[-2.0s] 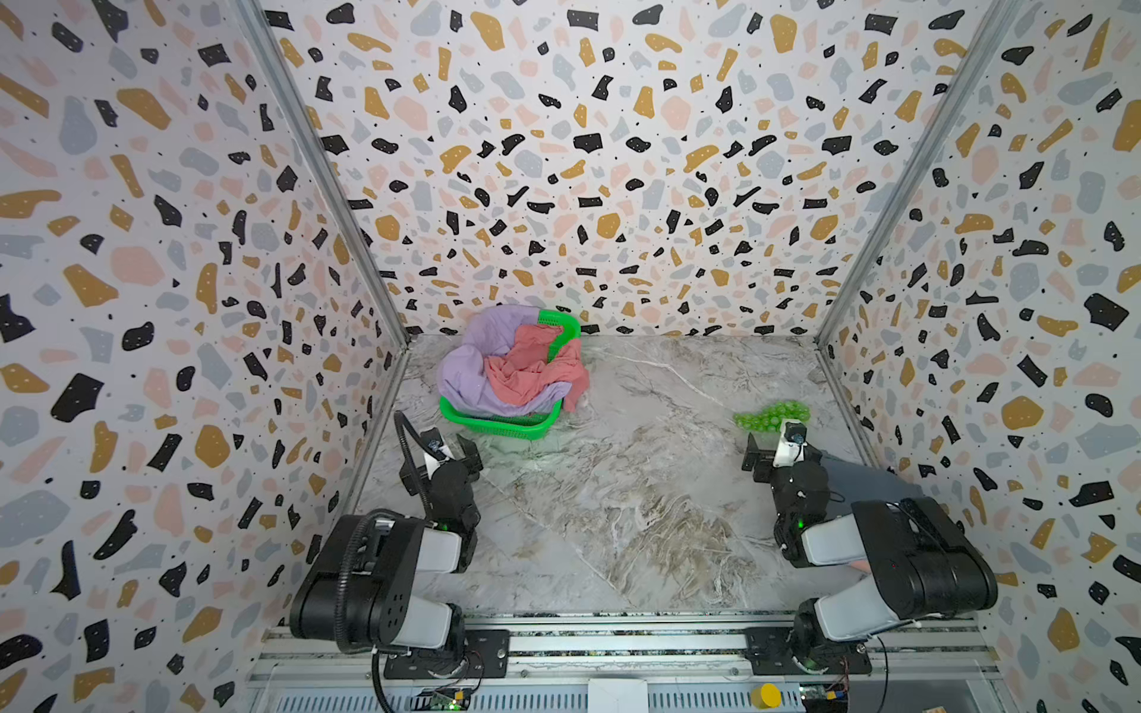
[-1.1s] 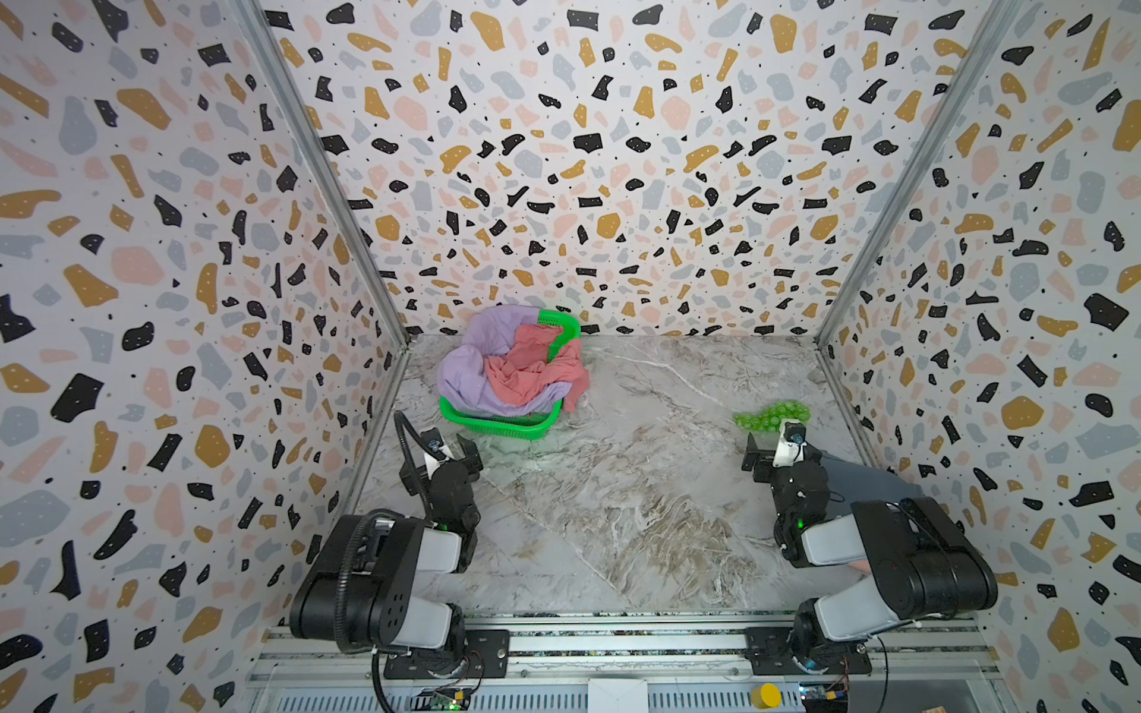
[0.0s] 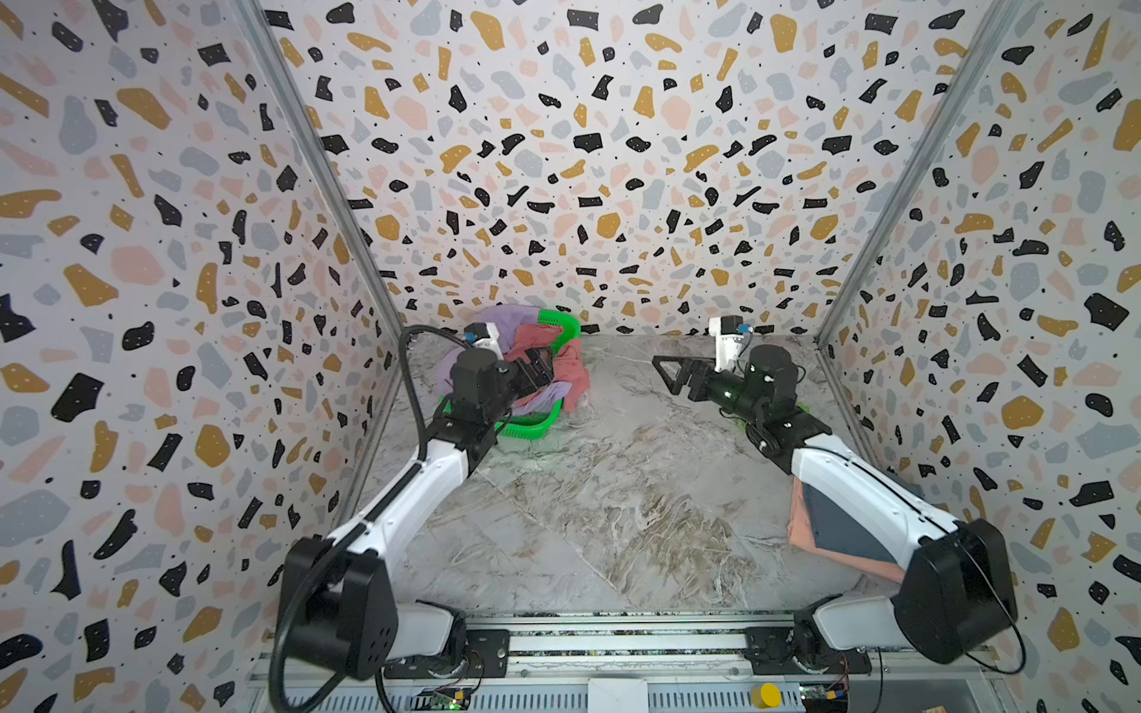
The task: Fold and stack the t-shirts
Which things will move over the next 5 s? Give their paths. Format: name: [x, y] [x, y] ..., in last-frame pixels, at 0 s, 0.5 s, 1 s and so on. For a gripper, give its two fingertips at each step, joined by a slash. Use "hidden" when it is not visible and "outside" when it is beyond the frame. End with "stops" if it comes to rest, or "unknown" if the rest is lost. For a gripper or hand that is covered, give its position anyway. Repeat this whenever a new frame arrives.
pink t-shirt: [535, 369] [535, 369] [535, 369] [555, 312] [612, 334] [628, 437] [613, 479] stops
green plastic basket: [510, 378] [510, 378] [510, 378] [510, 378] [510, 378] [510, 378] [508, 378] [476, 375] [445, 373] stops
lavender t-shirt: [490, 364] [490, 364] [490, 364] [498, 369] [499, 371] [497, 371] [495, 370] [462, 366] [429, 361] stops
robot's left gripper: [516, 364]/[551, 349] [542, 352]/[570, 351] [563, 372]/[564, 372] [577, 284]/[577, 284] [608, 190]/[608, 190] [603, 324]/[613, 321] [590, 336]/[609, 331] [586, 382]/[604, 376] [538, 380]/[555, 375] [591, 424]/[601, 423] [590, 421]/[590, 421]
robot's right gripper: [657, 362]/[683, 362] [674, 357]/[709, 361] [681, 365]/[717, 370] [681, 364]/[717, 368] [685, 357]/[723, 361] [694, 366]/[733, 369] [641, 425]/[674, 415] [616, 443]/[648, 431] [622, 447]/[655, 438] [622, 473]/[652, 467] [633, 462]/[636, 461]

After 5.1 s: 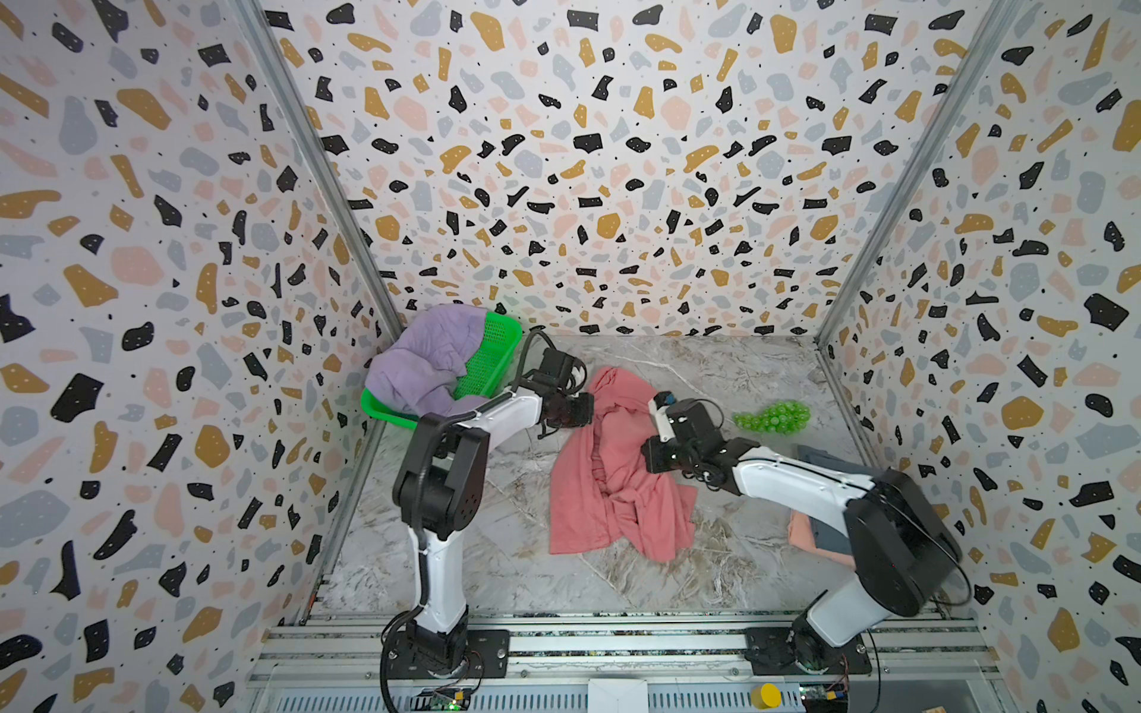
pink t-shirt: [617, 472] [627, 379] [623, 392] [630, 427] [633, 444] stops
robot's left gripper: [589, 414]/[589, 414] [527, 319]/[527, 319] [542, 303]/[542, 303] [506, 358]/[526, 354] [499, 425]/[525, 416] [529, 417]/[547, 413] [530, 397]/[542, 395] [528, 406]/[540, 404] [534, 405]/[534, 404] [538, 383]/[538, 383] [599, 401]/[600, 401]
robot's right gripper: [642, 447]/[644, 447] [726, 349]/[728, 349] [696, 312]/[698, 311] [710, 391]/[746, 388] [704, 407]/[740, 409] [646, 408]/[677, 406] [659, 408]/[692, 407] [661, 412]/[696, 412] [663, 412]/[697, 411] [672, 410]/[706, 411] [681, 404]/[712, 408]

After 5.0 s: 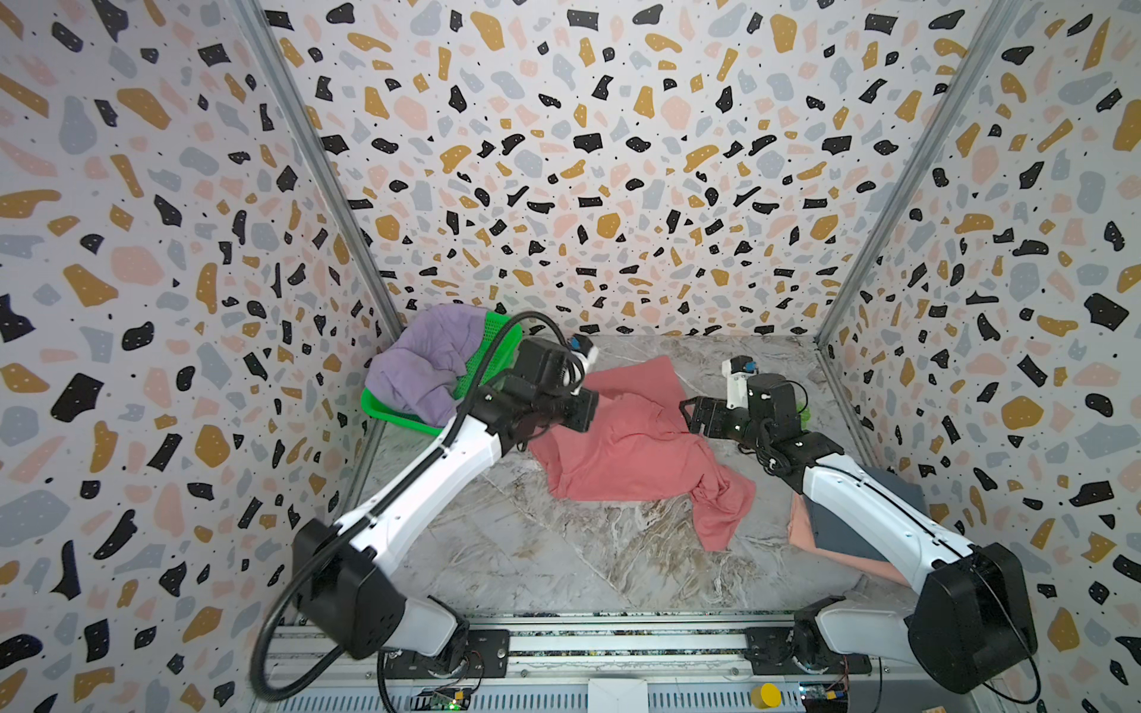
pink t-shirt: [638, 446] [640, 458] [629, 455] [628, 455] [628, 455] [627, 453] [632, 435] [648, 369] [618, 330] [626, 352] [662, 302]
robot's left gripper: [599, 401]/[600, 402] [568, 415]/[591, 418] [521, 428]/[544, 424] [501, 414]/[524, 407] [500, 411]/[522, 404] [501, 400]/[517, 394] [527, 395]/[527, 395] [504, 251]/[504, 251] [443, 203]/[443, 203] [487, 251]/[487, 251] [397, 259]/[397, 259]
robot's right gripper: [681, 404]/[712, 408] [686, 419]/[714, 425] [663, 518]/[693, 518] [664, 511]/[696, 512] [648, 489]/[682, 486] [650, 505]/[658, 504] [663, 443]/[664, 443] [753, 275]/[754, 275] [799, 193]/[799, 193] [739, 225]/[740, 225] [894, 193]/[895, 193]

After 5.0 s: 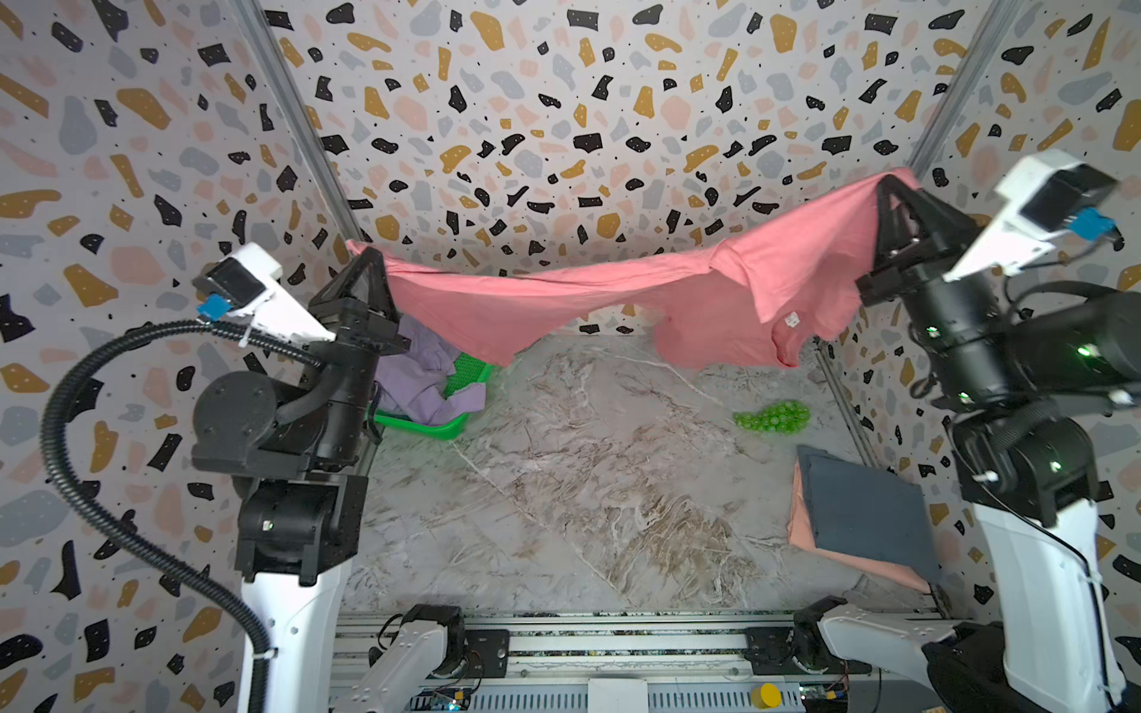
pink t-shirt: [663, 294] [651, 406] [619, 449] [633, 446] [636, 446] [634, 446] [619, 446] [619, 446] [619, 446] [619, 446] [600, 406]
robot's left gripper: [401, 257]/[401, 257] [413, 263]/[413, 263] [485, 318]/[490, 314] [489, 323]/[512, 312] [539, 447]/[563, 439] [533, 474]/[555, 466] [497, 463]/[520, 453] [470, 496]/[496, 483] [459, 509]/[482, 491] [472, 500]/[482, 492] [483, 443]/[483, 443]
robot's right gripper: [876, 194]/[876, 194] [850, 180]/[850, 180] [698, 282]/[716, 279] [684, 310]/[719, 306] [696, 440]/[727, 443] [680, 475]/[707, 479] [688, 442]/[717, 446] [712, 509]/[741, 518] [716, 534]/[756, 548] [729, 544]/[744, 550] [729, 413]/[729, 413]

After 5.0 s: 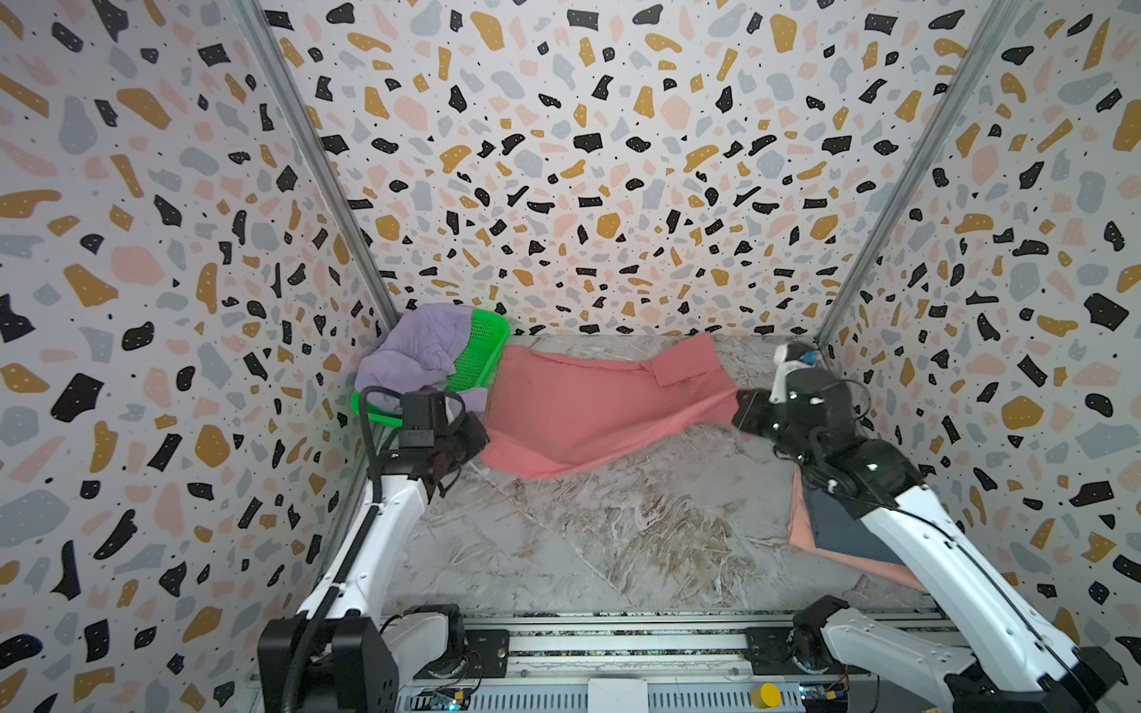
pink t-shirt: [599, 403] [658, 371] [639, 392] [633, 260] [640, 347] [622, 423] [618, 440] [617, 447] [617, 447] [617, 450] [618, 464]
robot's left gripper: [483, 431]/[483, 431] [476, 309]/[476, 309] [498, 287]/[498, 287] [485, 219]/[485, 219] [516, 452]/[516, 452] [497, 513]/[497, 513] [459, 503]/[475, 492] [514, 435]/[534, 427] [534, 402]/[553, 397] [527, 386]/[546, 380] [521, 412]/[540, 407]
robot's right gripper: [737, 396]/[737, 396] [848, 264]/[849, 264] [758, 234]/[759, 234] [811, 180]/[812, 180] [744, 434]/[745, 434] [734, 509]/[734, 509] [713, 492]/[742, 503] [683, 412]/[707, 416] [663, 384]/[681, 387] [661, 362]/[677, 366] [678, 407]/[696, 411]

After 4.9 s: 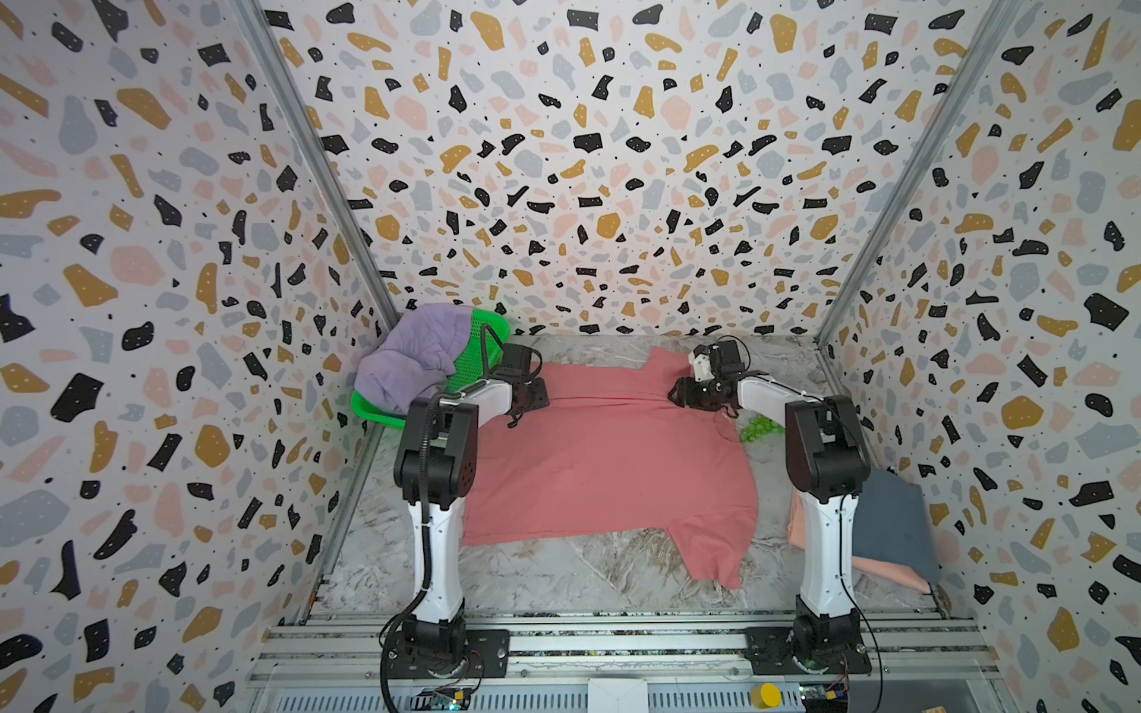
pink t-shirt: [617, 458] [624, 487] [624, 487] [624, 487] [624, 487] [624, 487] [627, 466] [629, 448] [629, 464] [629, 474] [629, 474]
robot's left gripper: [522, 400]/[541, 395] [521, 419]/[541, 415] [507, 383]/[527, 376] [504, 393]/[517, 387] [510, 391]/[510, 391] [513, 390]/[513, 390] [519, 368]/[519, 368] [513, 328]/[513, 328] [492, 362]/[496, 360] [488, 384]/[511, 371] [503, 390]/[526, 380]
robot's right gripper: [671, 394]/[689, 398] [691, 410]/[717, 415] [709, 350]/[734, 357] [703, 359]/[729, 364] [699, 376]/[726, 380] [709, 381]/[719, 384] [709, 332]/[710, 332] [713, 305]/[713, 305] [724, 361]/[731, 361] [721, 366]/[748, 371] [673, 392]/[693, 393]

